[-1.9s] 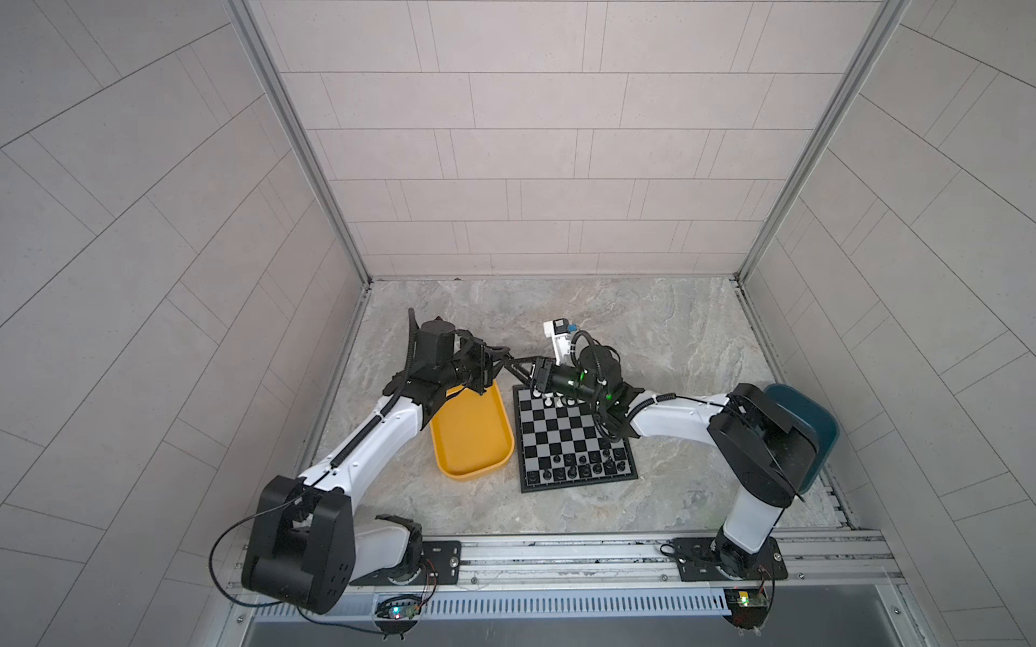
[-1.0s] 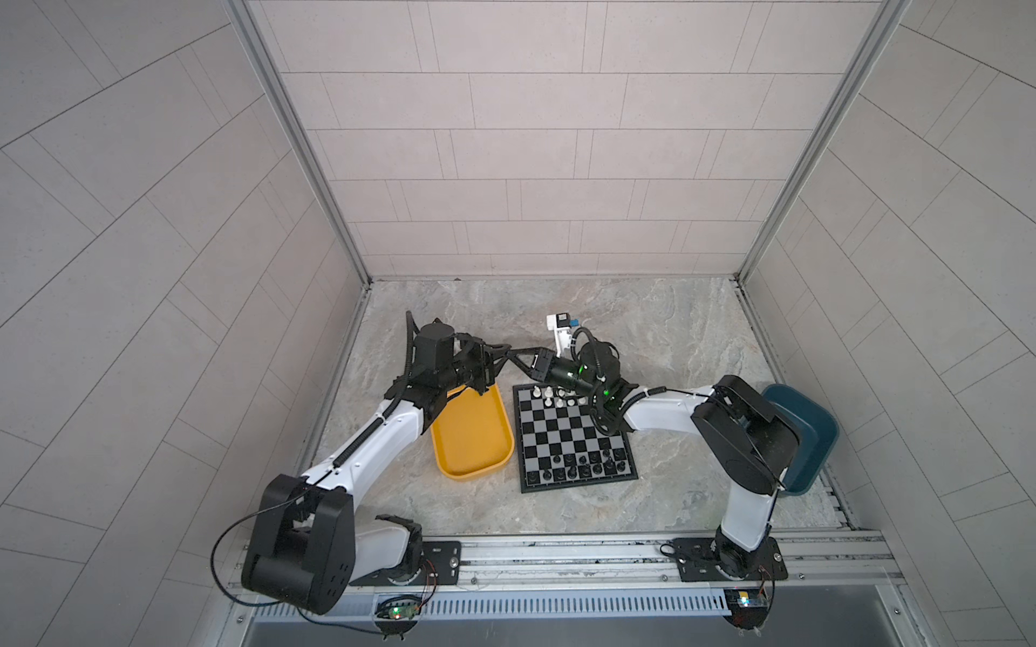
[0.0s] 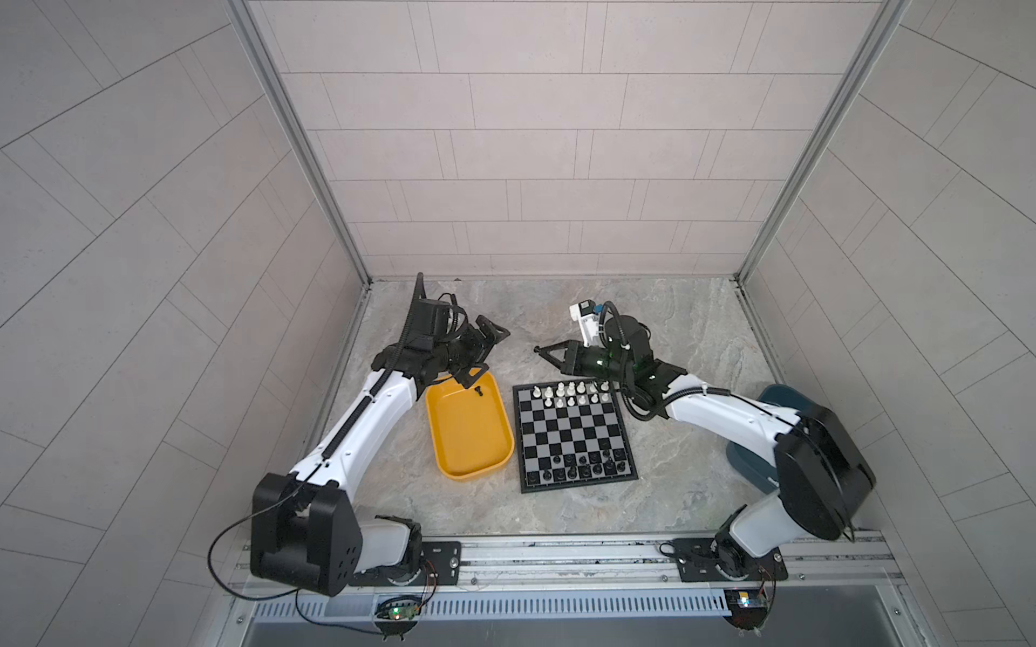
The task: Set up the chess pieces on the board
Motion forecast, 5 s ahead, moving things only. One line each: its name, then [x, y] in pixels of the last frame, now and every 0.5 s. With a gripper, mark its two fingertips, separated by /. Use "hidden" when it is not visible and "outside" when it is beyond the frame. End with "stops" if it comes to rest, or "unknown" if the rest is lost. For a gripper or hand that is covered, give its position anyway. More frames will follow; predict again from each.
black chess piece: [537, 349] hidden hidden hidden [533, 477] stops
left gripper: [510, 333]/[482, 317] [496, 357]/[480, 354] [482, 380]/[477, 392] [476, 391]/[476, 409] [476, 391]/[476, 409] [480, 392]/[466, 409] [485, 391]/[458, 406] [483, 390]/[468, 399] [484, 389]/[476, 394] [487, 387]/[481, 392] [490, 385]/[486, 391]
right gripper: [539, 348]/[537, 353] [538, 398]/[534, 400] [536, 447]/[531, 447] [536, 471]/[529, 469] [538, 467]/[528, 464] [563, 424]/[560, 430] [593, 378]/[603, 397] [602, 375]/[612, 395] [597, 377]/[608, 396] [571, 386]/[581, 404] [545, 396]/[555, 411]

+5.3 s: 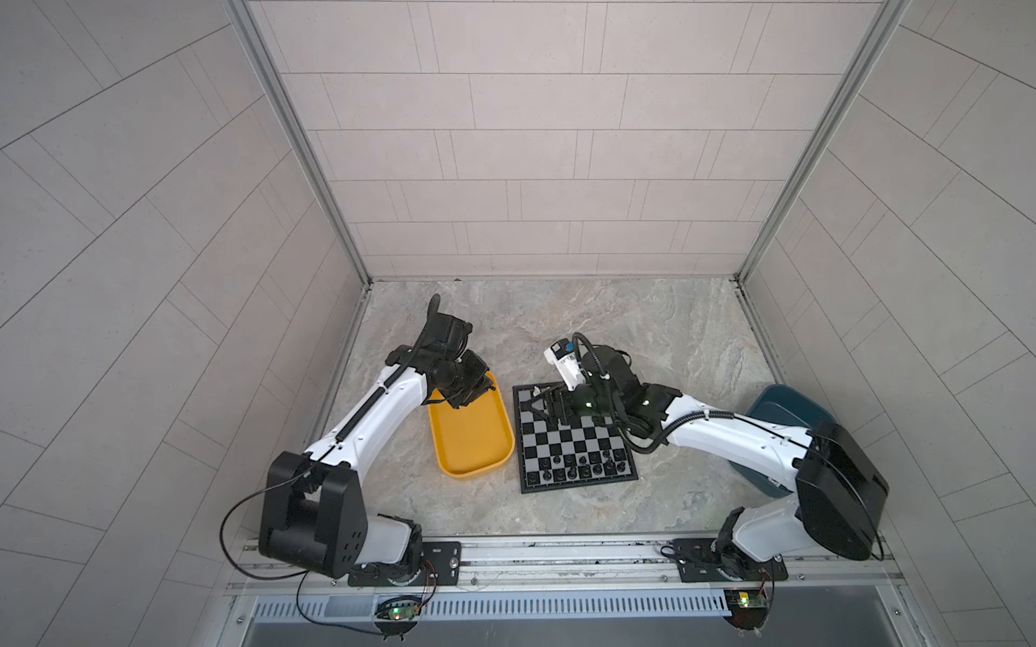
black chess pawn: [490, 387] [496, 388] [500, 390] [506, 393] hidden hidden hidden hidden [531, 464] stops
left gripper: [492, 383]/[489, 390] [497, 384]/[493, 391] [500, 385]/[497, 391] [502, 380]/[486, 400] [492, 385]/[482, 408] [473, 394]/[473, 413] [465, 396]/[465, 416] [465, 396]/[465, 416] [487, 390]/[486, 410] [528, 385]/[524, 406] [540, 394]/[534, 414]
right gripper: [529, 401]/[539, 416] [514, 394]/[519, 405] [501, 388]/[503, 396] [506, 390]/[508, 397] [529, 423]/[526, 424] [537, 458]/[531, 455] [534, 467]/[527, 463] [531, 461]/[521, 454] [587, 413]/[579, 416] [696, 359]/[691, 377] [721, 371]/[713, 386]

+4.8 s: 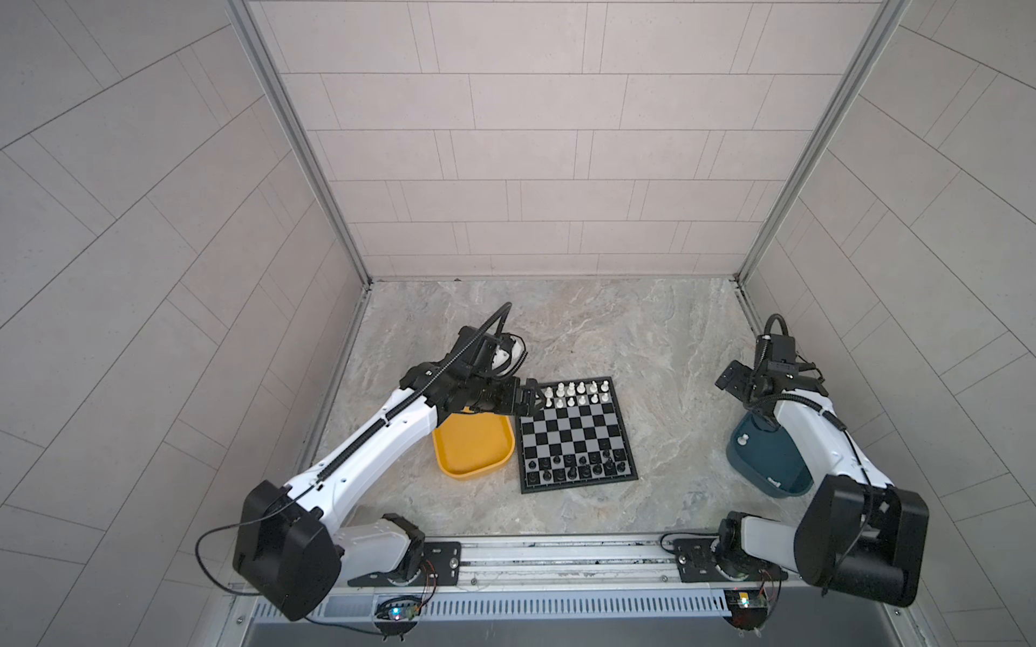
teal plastic bin: [775, 445] [775, 445] [755, 433] [735, 422] [729, 417] [727, 416] [688, 412] [686, 412] [698, 397] [696, 388] [694, 396]
white chess piece: [743, 440] [743, 440] [727, 439] [711, 437] [704, 437] [703, 433] hidden [699, 442] [717, 417] hidden hidden
white chess pawn: [775, 482] [775, 482] [766, 472] [757, 462] [751, 456] [748, 453] hidden [715, 412] [714, 385] hidden [680, 370]
right gripper: [725, 370]/[717, 385] [715, 372]/[707, 387] [703, 386]/[696, 399] [690, 400]/[684, 412] [702, 392]/[697, 404] [690, 367]/[686, 378] [686, 413]/[681, 423] [715, 401]/[712, 412] [700, 365]/[701, 377] [680, 371]/[680, 383] [682, 408]/[681, 419]

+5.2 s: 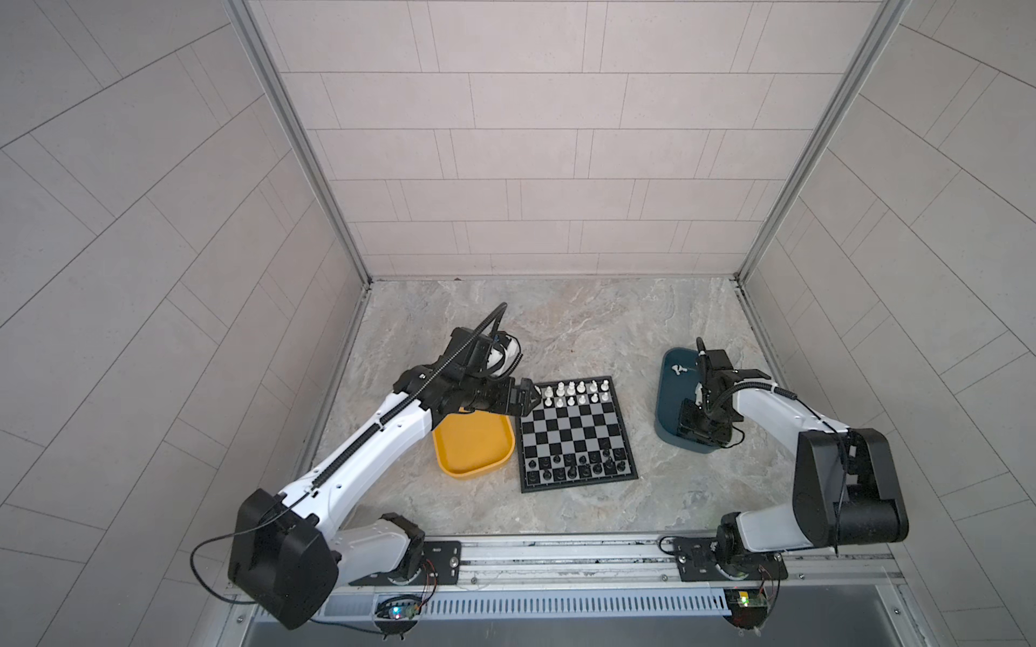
left gripper: [541, 393]/[534, 412] [541, 393]/[534, 412] [541, 393]/[534, 412] [543, 393]/[536, 412] [544, 393]/[537, 412] [538, 392]/[533, 411] [505, 395]/[504, 415] [470, 403]/[472, 424] [473, 404]/[474, 425] [476, 405]/[476, 426] [483, 402]/[483, 423]
right gripper: [683, 422]/[681, 433] [693, 402]/[699, 415] [703, 382]/[717, 396] [705, 392]/[718, 400] [707, 393]/[716, 398] [665, 379]/[671, 383] [574, 368]/[579, 372] [529, 386]/[536, 388] [526, 389]/[533, 390] [522, 393]/[530, 393] [535, 369]/[543, 373]

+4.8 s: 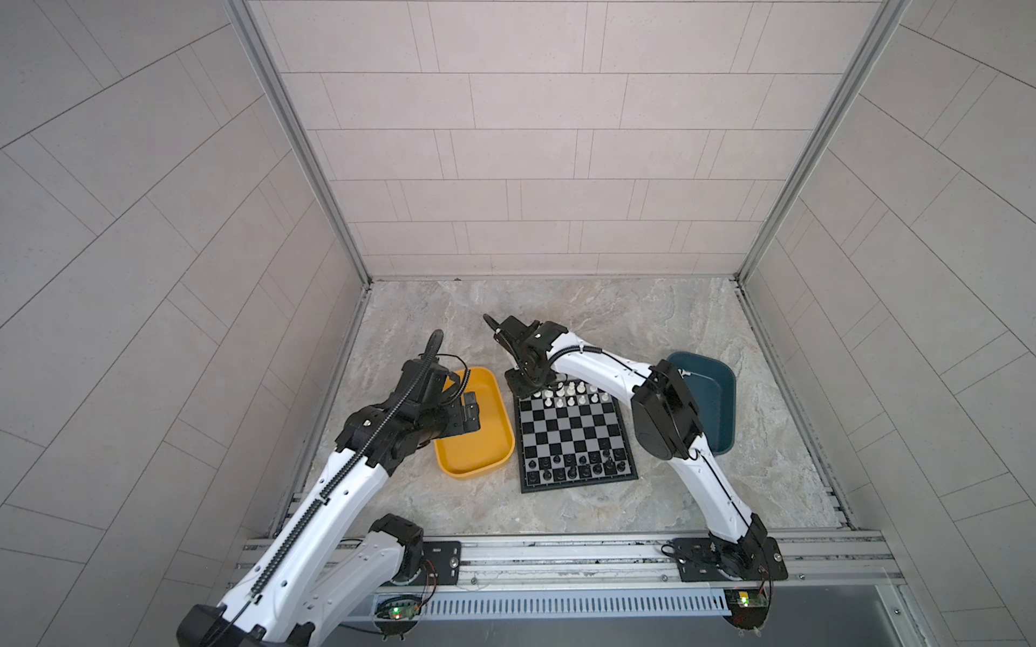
left gripper: [477, 406]/[477, 427] [500, 395]/[498, 416] [563, 379]/[556, 397] [560, 382]/[554, 401] [557, 385]/[550, 404] [557, 385]/[550, 404] [560, 386]/[553, 405] [562, 386]/[556, 406] [571, 391]/[563, 406] [573, 392]/[567, 404] [584, 381]/[578, 391]
right gripper: [520, 395]/[528, 395] [571, 342]/[579, 352] [680, 366]/[690, 378] [670, 369]/[685, 375] [665, 367]/[680, 374] [672, 378]/[686, 385] [676, 380]/[689, 386] [681, 381]/[692, 386] [684, 382]/[692, 386] [687, 382]/[694, 386] [684, 374]/[690, 378]

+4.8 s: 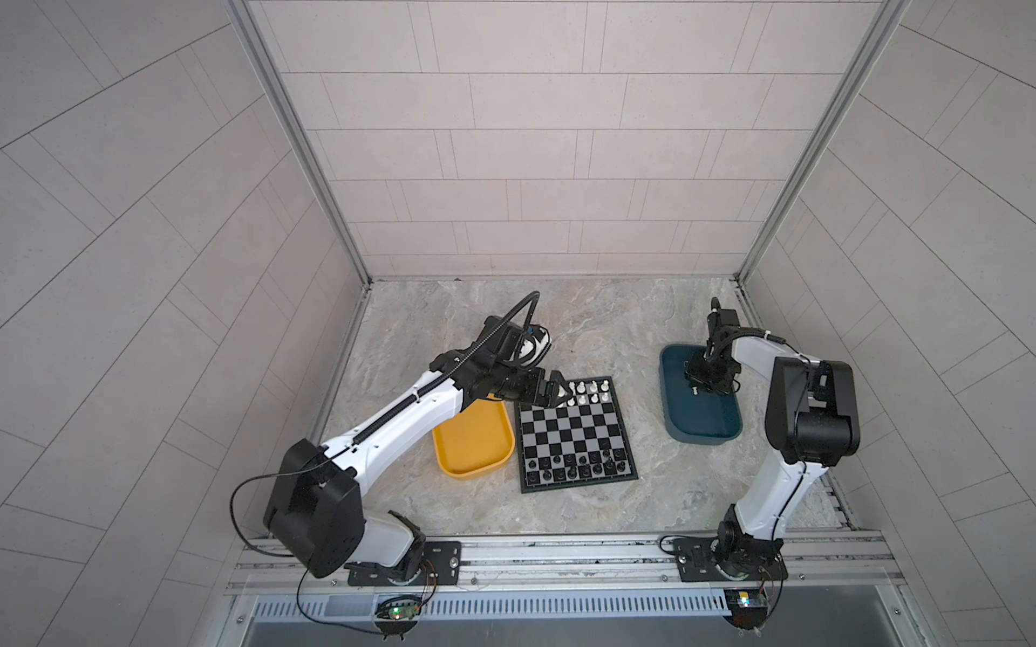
white chess pawn: [694, 388] [674, 365] [654, 342] [645, 333] [645, 333] [644, 333] [646, 334] [642, 339] hidden hidden hidden
left gripper: [573, 391]/[567, 403] [601, 365]/[596, 374] [628, 339]/[625, 346] [641, 330]/[637, 336] [643, 332]/[639, 338] [644, 333]/[642, 340] [647, 334]/[644, 340] [642, 340]/[639, 345] [568, 392]/[561, 397] [550, 400]/[543, 401] [541, 403]/[534, 401]
right gripper: [691, 383]/[698, 387] [672, 359]/[677, 364] [653, 335]/[657, 342] [645, 325]/[648, 333] [644, 325]/[647, 333] [643, 325]/[646, 333] [644, 326]/[648, 334] [644, 328]/[648, 344] [659, 327]/[671, 348] [659, 351]/[670, 373] [656, 371]/[666, 394]

